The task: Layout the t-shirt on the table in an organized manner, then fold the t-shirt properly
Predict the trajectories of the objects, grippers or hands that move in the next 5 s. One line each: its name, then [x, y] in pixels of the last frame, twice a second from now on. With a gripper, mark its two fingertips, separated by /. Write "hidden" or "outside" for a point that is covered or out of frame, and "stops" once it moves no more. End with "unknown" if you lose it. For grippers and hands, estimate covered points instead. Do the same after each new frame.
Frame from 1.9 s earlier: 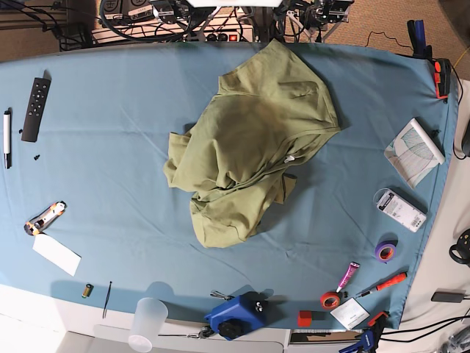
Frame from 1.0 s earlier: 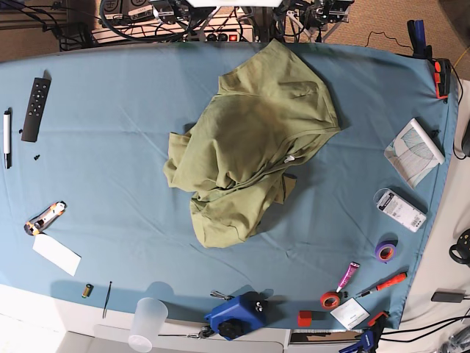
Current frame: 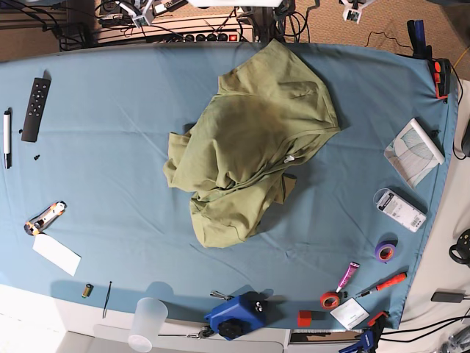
olive green t-shirt: [248, 143] [248, 143] [248, 143] [248, 143] [248, 143] [248, 143] [248, 146] [244, 160] [217, 167] [190, 174] [165, 159]
robot's left gripper: [344, 5]/[343, 5] [352, 7]/[352, 7] [358, 45]/[357, 44] [366, 78]/[349, 74] [367, 82]/[349, 78] [367, 82]/[349, 78] [366, 82]/[349, 78] [366, 82]/[348, 77] [366, 82]/[349, 78] [365, 88]/[347, 83] [356, 86]/[339, 81]
robot's right gripper: outside outside [180, 30]/[179, 30] [180, 49]/[160, 63] [194, 59]/[174, 71] [238, 51]/[221, 64] [258, 54]/[258, 55] [275, 115]/[274, 116] [194, 216]/[193, 216] [89, 169]/[88, 168] [35, 124]/[34, 123]

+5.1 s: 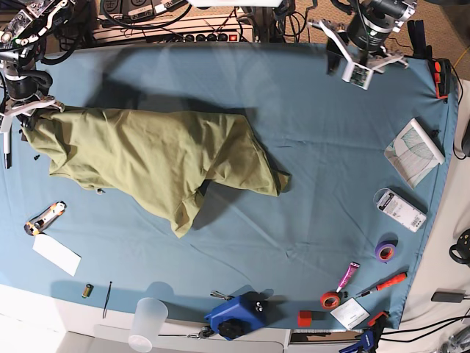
olive green t-shirt: [160, 154] [160, 154] [159, 153] [158, 153] [157, 152] [162, 156] [167, 161] [172, 166] stops
robot's left gripper: [348, 84]/[331, 77] [311, 116]/[289, 97] [252, 119]/[236, 97] [240, 139]/[224, 118] [238, 141]/[223, 122] [245, 147]/[244, 146] [242, 236]/[241, 235] [234, 264]/[219, 248] [261, 267]/[238, 251] [270, 258]/[249, 242] [251, 181]/[230, 163]
robot's right gripper: [38, 122]/[37, 122] [48, 123]/[37, 120] stops

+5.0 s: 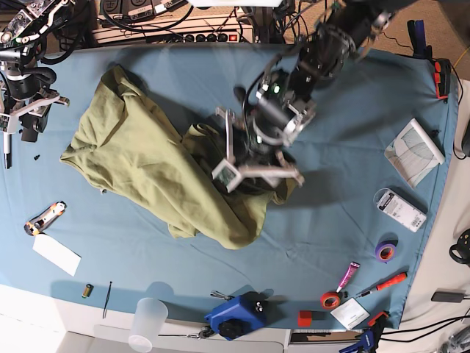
olive green t-shirt: [172, 166] [172, 166] [172, 166] [172, 166] [171, 166] [170, 164] [170, 164] [171, 164] [175, 166] [179, 169] [181, 170]
robot's left gripper: [251, 181]/[230, 163] [218, 140]/[201, 119] [199, 141]/[183, 118] [202, 145]/[188, 124] [217, 152]/[216, 151] [241, 170]/[239, 169] [240, 169]/[238, 167] [240, 169]/[238, 167] [240, 164]/[238, 163] [247, 164]/[246, 162] [294, 163]/[292, 162]
robot's right gripper: [48, 123]/[36, 120] [48, 123]/[36, 120] [49, 125]/[38, 122] [50, 125]/[38, 122] [50, 125]/[38, 122] [77, 92]/[66, 91] [87, 85]/[77, 83] [98, 100]/[89, 98] [130, 103]/[121, 103] [110, 123]/[109, 123] [56, 166]/[55, 166]

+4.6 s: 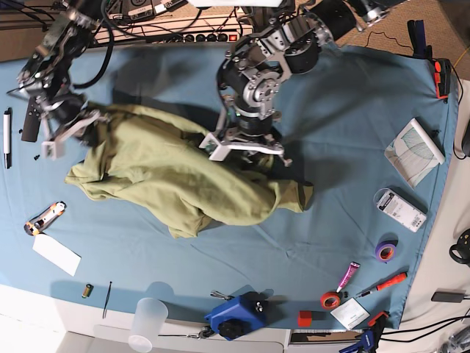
olive green t-shirt: [180, 169] [181, 170] [181, 168] [178, 161] [177, 157] [182, 159] [190, 169] [192, 184] stops
robot's left gripper: [253, 164]/[251, 162] [300, 164]/[299, 162] [289, 130]/[288, 128] [295, 133]/[280, 120] [257, 160]/[246, 143] [250, 191]/[249, 190] [240, 259]/[239, 259] [282, 272]/[269, 259] [277, 212]/[262, 201] [256, 189]/[238, 182] [263, 188]/[245, 182]
robot's right gripper: [100, 137]/[99, 137] [51, 168]/[50, 167] [63, 155]/[62, 155] [73, 123]/[72, 122] [74, 123]/[73, 123] [74, 123]/[74, 123] [75, 124]/[74, 124] [74, 126]/[73, 126] stops

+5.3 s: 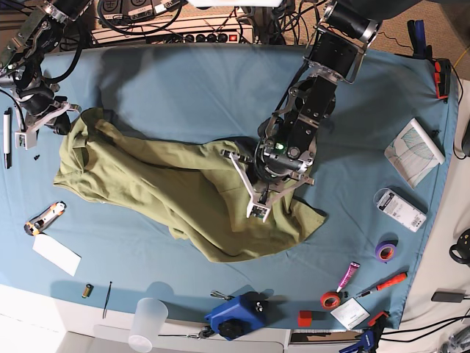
olive green t-shirt: [194, 188] [194, 188] [194, 188] [194, 186] [195, 182] [196, 179] [197, 178] [197, 178] [199, 174] [202, 164] [205, 155]
robot's left gripper: [255, 188]/[254, 187] [253, 187]/[251, 186] [260, 202]/[244, 196] [266, 192]/[251, 187] [268, 190]/[266, 190] [272, 183]/[270, 182] [274, 188]/[264, 184] [271, 182]/[270, 182] [300, 164]/[298, 163] [317, 132]/[316, 132] [333, 118]/[332, 118]
robot's right gripper: [71, 125]/[70, 125] [71, 125]/[70, 125] [71, 126]/[70, 126] [71, 126]/[70, 126] [71, 126]/[70, 126] [70, 128]/[70, 128] [70, 128]/[70, 127] [70, 128]/[70, 128] [70, 127]/[70, 127] [83, 111]/[82, 111] [91, 89]/[91, 89]

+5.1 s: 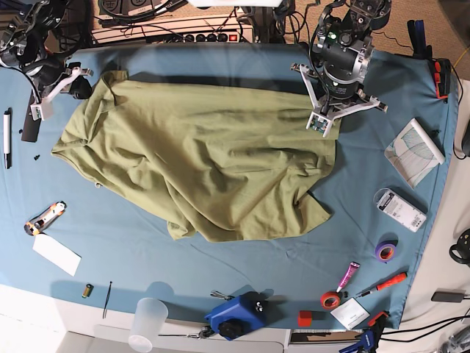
olive green t-shirt: [206, 153] [207, 153] [207, 153] [207, 153] [207, 153] [199, 154] [192, 146] [192, 145] [192, 143] [192, 143] [201, 140]
robot's left gripper: [333, 118]/[332, 118] [333, 118]/[332, 118] [332, 120]/[331, 120] [331, 124]/[330, 123] [330, 126]/[329, 126] [329, 126]/[328, 125] [329, 126]/[328, 126] [330, 126]/[328, 126] [329, 126]/[328, 126] [329, 128]/[328, 127] [341, 101]/[339, 101]
robot's right gripper: [92, 89]/[91, 89] [78, 99]/[68, 99] [96, 134]/[83, 136] [101, 127]/[87, 127] [95, 114]/[94, 114] [57, 112]/[56, 112] [64, 103]/[54, 103] [82, 84]/[75, 83] [73, 73]/[72, 72] [60, 122]/[47, 122] [97, 190]/[83, 195]

